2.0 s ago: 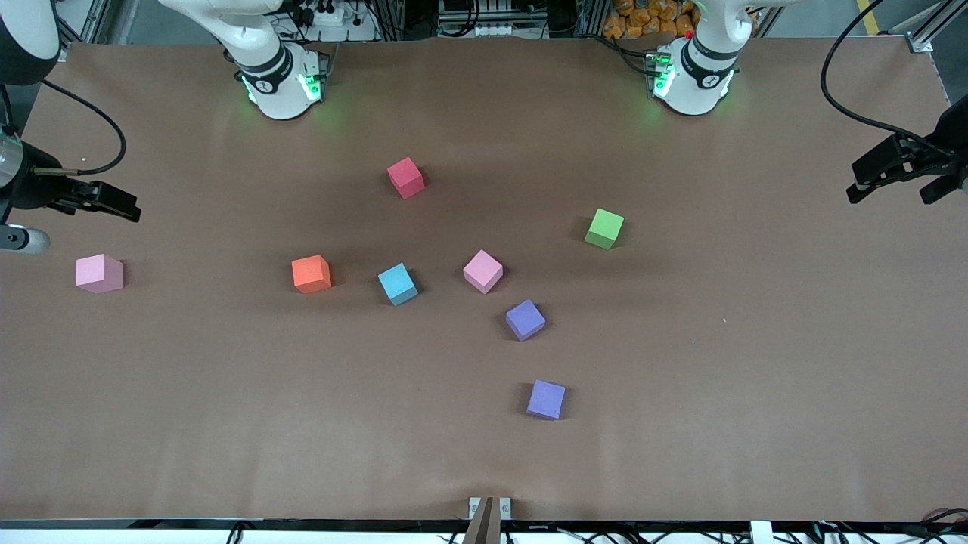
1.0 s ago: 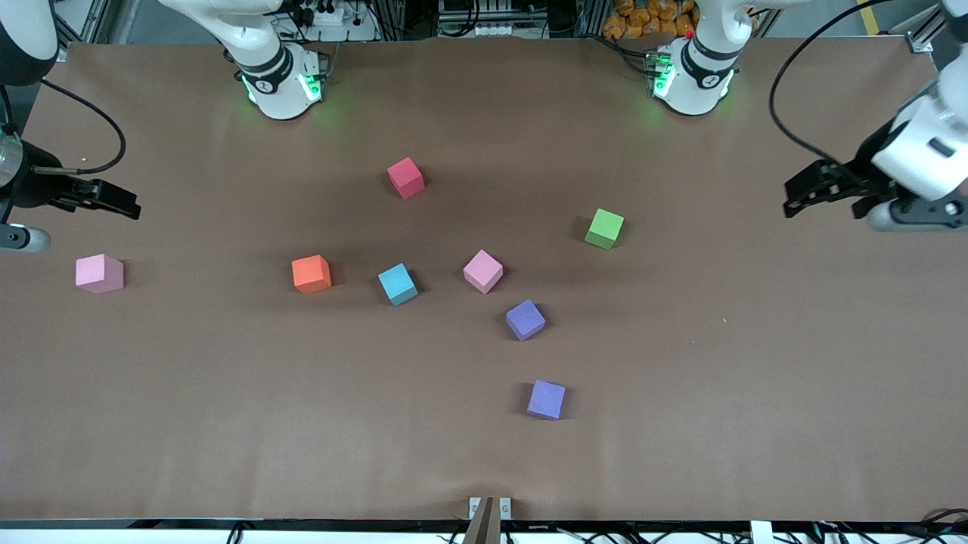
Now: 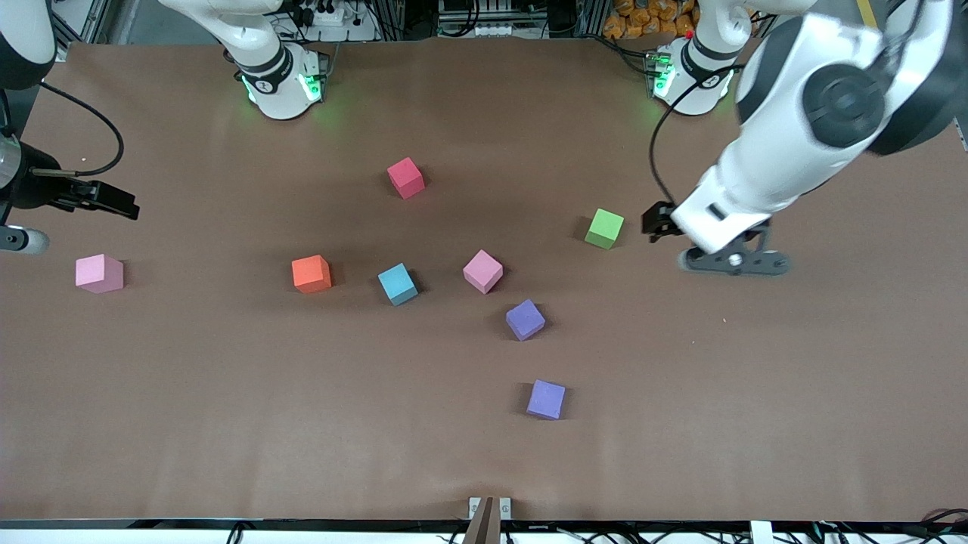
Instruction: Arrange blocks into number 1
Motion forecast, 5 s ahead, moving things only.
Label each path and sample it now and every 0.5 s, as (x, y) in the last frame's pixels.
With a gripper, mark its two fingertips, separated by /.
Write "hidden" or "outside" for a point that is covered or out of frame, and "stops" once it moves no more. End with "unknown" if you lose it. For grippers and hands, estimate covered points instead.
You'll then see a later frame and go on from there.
robot's left gripper: (652, 239)/(708, 243) (594, 264)/(644, 271) (581, 269)/(628, 276) (587, 263)/(631, 270) (591, 247)/(632, 257) (587, 236)/(626, 247) (586, 230)/(624, 241) (582, 224)/(620, 234) (585, 221)/(621, 234) (587, 223)/(617, 234) (588, 227)/(613, 237)
robot's right gripper: (76, 206)/(134, 213) (75, 207)/(133, 213) (74, 207)/(132, 214) (73, 207)/(132, 214) (72, 206)/(130, 214) (72, 207)/(130, 214) (72, 208)/(130, 215) (70, 211)/(129, 218) (123, 221)/(180, 222) (244, 214)/(292, 204) (362, 205)/(402, 189)

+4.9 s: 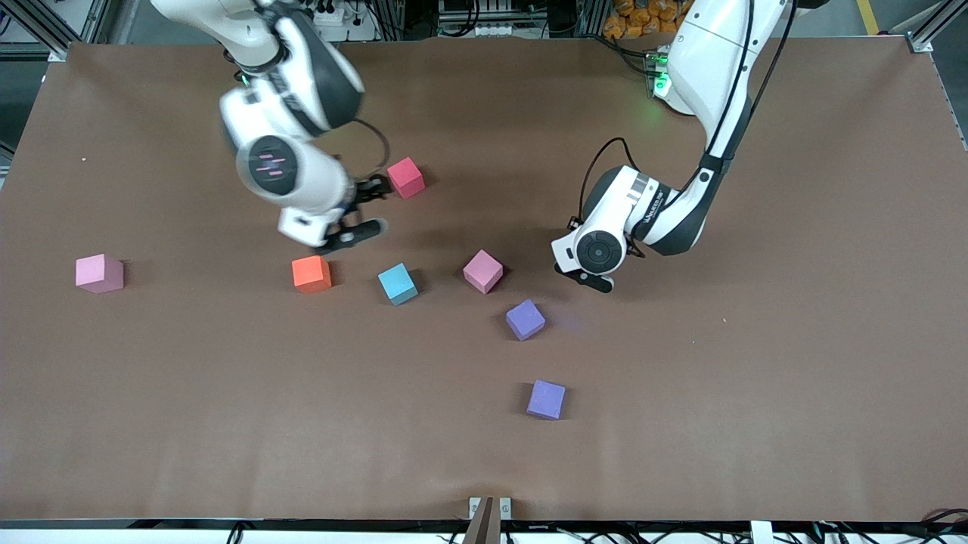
crimson red cube: (405, 177) (405, 177) (405, 177) (405, 177) hidden hidden (446, 162) (474, 156) stops
green cube: hidden hidden (615, 218) (595, 213) (568, 210) hidden hidden hidden (554, 216) (555, 218) hidden
robot's left gripper: (588, 227)/(613, 237) (593, 228)/(620, 238) (600, 223)/(631, 226) (577, 219)/(606, 218) (550, 216)/(579, 215) (538, 210)/(566, 210) (512, 198)/(539, 197) (512, 199)/(540, 200) (540, 223)/(567, 225) (540, 223)/(567, 225) (530, 217)/(557, 218)
robot's right gripper: (338, 211)/(380, 195) (383, 194)/(420, 180) (387, 188)/(422, 173) (387, 190)/(420, 174) (389, 190)/(418, 175) (399, 180)/(421, 173) (432, 161)/(456, 158) (461, 155)/(483, 153) (466, 160)/(489, 158) (452, 163)/(489, 161) (410, 180)/(453, 181)

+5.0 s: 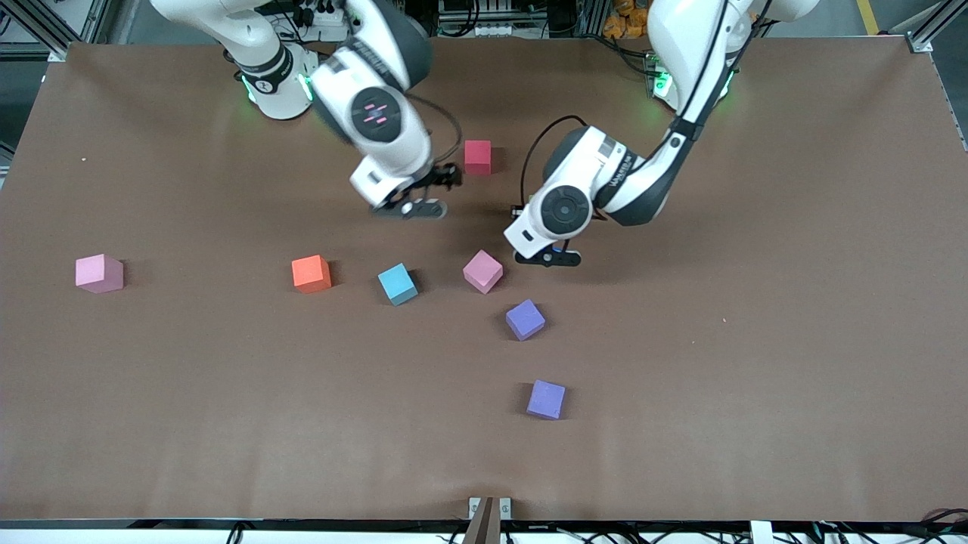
light blue cube: (398, 284) (398, 284) (398, 284) (398, 284) (397, 284) (391, 282) (362, 281) (359, 279) (428, 228) (473, 199) (480, 198)
robot's left gripper: (528, 216)/(555, 217) (495, 207)/(521, 206) (470, 200)/(495, 198) (458, 187)/(483, 185) (461, 186)/(486, 184) (466, 179)/(491, 177) (463, 183)/(500, 180) (493, 214)/(534, 210) (587, 289)/(633, 286) (598, 321)/(643, 333) (584, 343)/(630, 353)
robot's right gripper: (404, 185)/(448, 185) (343, 247)/(387, 238) (360, 282)/(401, 270) (373, 291)/(411, 280) (376, 287)/(413, 273) (382, 289)/(404, 279) (341, 280)/(367, 272) (340, 275)/(366, 270) (411, 228)/(436, 229) (462, 198)/(485, 198) (465, 205)/(487, 204)

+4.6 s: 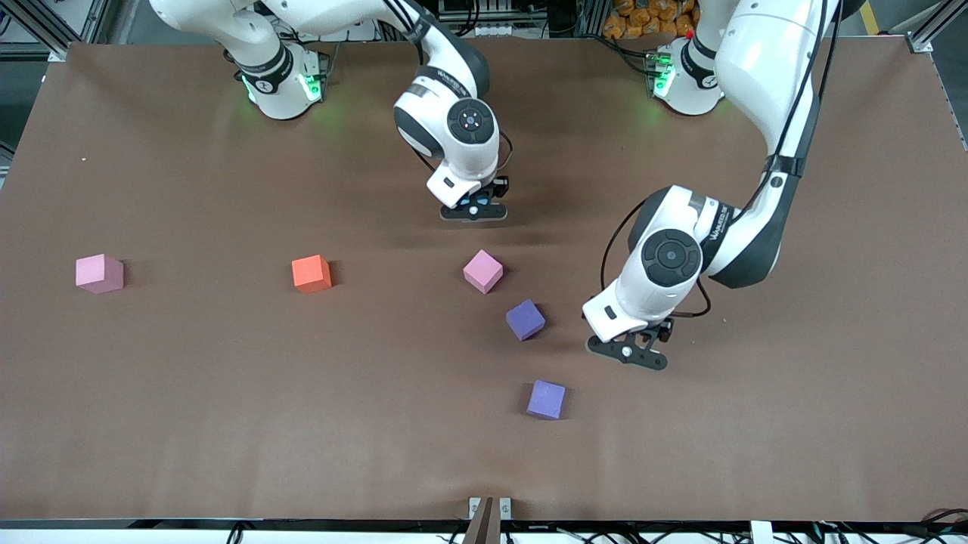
robot's left gripper: (597, 325)/(642, 338) (583, 342)/(629, 352) (558, 332)/(602, 341) (549, 328)/(593, 337) (536, 320)/(579, 330) (537, 320)/(580, 331) (538, 321)/(581, 331) (538, 322)/(581, 333) (539, 323)/(582, 333) (562, 336)/(607, 345) (577, 342)/(621, 351)
robot's right gripper: (462, 199)/(484, 199) (466, 205)/(487, 204) (467, 205)/(488, 204) (469, 204)/(490, 202) (470, 201)/(491, 199) (469, 199)/(490, 198) (467, 198)/(491, 197) (458, 199)/(495, 199) (461, 226)/(501, 224) (463, 263)/(502, 253) (467, 273)/(503, 260)

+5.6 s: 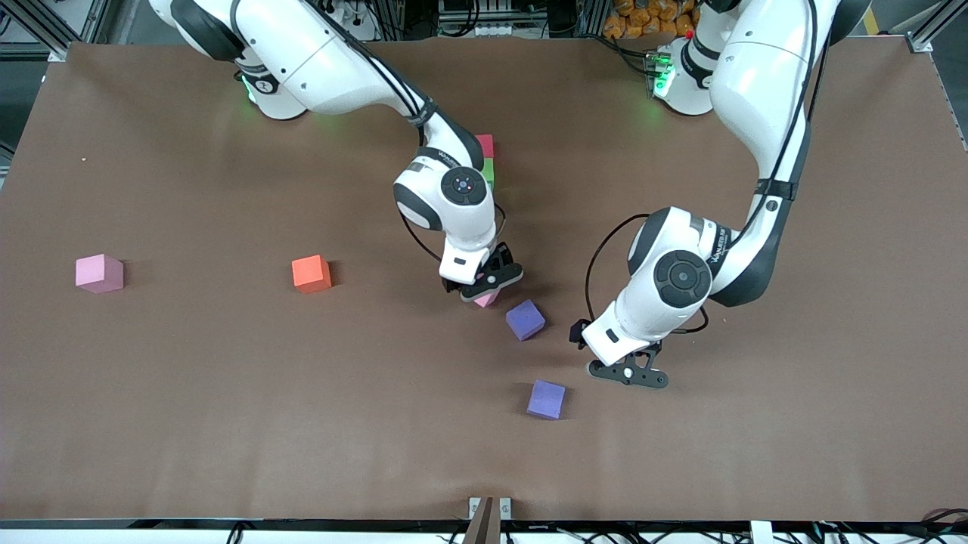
pink cube: (482, 286) (484, 283) (484, 274) (488, 239) (486, 228) stops
robot's left gripper: (582, 346)/(627, 354) (582, 346)/(627, 354) (580, 345)/(625, 353) (581, 346)/(626, 354) (581, 346)/(626, 354) (568, 340)/(613, 349) (553, 332)/(597, 341) (552, 331)/(596, 339) (544, 326)/(587, 336) (556, 329)/(597, 345) (531, 312)/(570, 333)
robot's right gripper: (461, 292)/(497, 275) (469, 299)/(495, 287) (462, 286)/(487, 277) (470, 243)/(496, 237) (470, 235)/(495, 230) (472, 230)/(496, 225) (471, 230)/(496, 225) (469, 233)/(498, 228) (461, 238)/(499, 233) (423, 255)/(467, 255) (328, 286)/(372, 292)

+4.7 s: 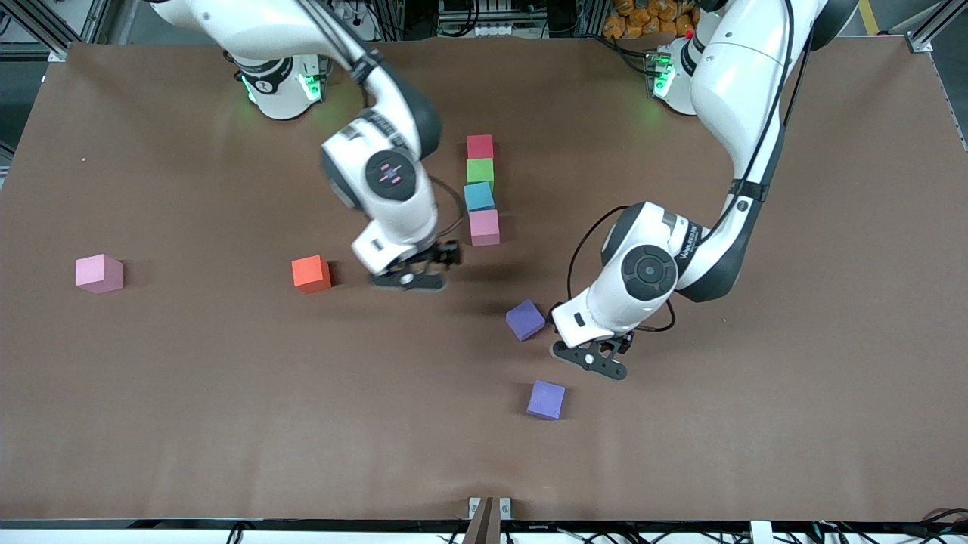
purple cube: (525, 319) (525, 319) (525, 319) (525, 319) (525, 319) (525, 319) (525, 319) (525, 319) (524, 318) (524, 314) (517, 299)
robot's left gripper: (557, 330)/(599, 346) (527, 308)/(565, 330) (525, 301)/(558, 325) (522, 301)/(555, 326) (515, 299)/(547, 324) (513, 302)/(542, 331) (511, 304)/(540, 332) (507, 304)/(535, 330) (511, 313)/(530, 328) (511, 311)/(534, 321) (500, 304)/(523, 302)
robot's right gripper: (398, 264)/(443, 267) (305, 292)/(350, 296) (233, 296)/(279, 297) (118, 256)/(173, 261) (50, 222)/(110, 232) (47, 221)/(102, 229) (53, 196)/(108, 201) (62, 187)/(121, 188) stops

